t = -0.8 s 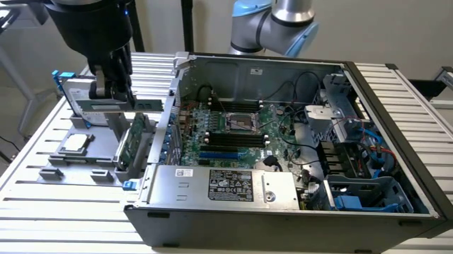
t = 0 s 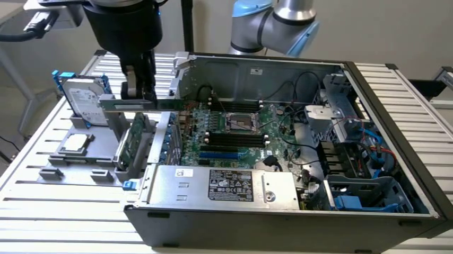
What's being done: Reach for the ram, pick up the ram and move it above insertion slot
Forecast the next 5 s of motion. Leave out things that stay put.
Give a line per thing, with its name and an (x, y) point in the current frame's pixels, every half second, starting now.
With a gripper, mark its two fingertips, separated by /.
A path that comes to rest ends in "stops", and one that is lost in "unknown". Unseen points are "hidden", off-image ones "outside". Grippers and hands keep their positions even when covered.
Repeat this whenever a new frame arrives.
green RAM stick: (142, 105) (156, 105) (170, 106) (184, 106) (198, 106) (212, 107) (227, 107) (236, 103) (238, 97) (239, 91) (239, 86)
gripper: (153, 105)/(153, 107) (167, 105)/(167, 107) (181, 106)/(181, 108) (194, 106)/(195, 108) (208, 107)/(208, 109) (222, 107)/(222, 109) (235, 107)/(235, 109) (245, 104)/(246, 106) (248, 98)/(249, 100) (248, 92)/(249, 94) (247, 87)/(248, 88)

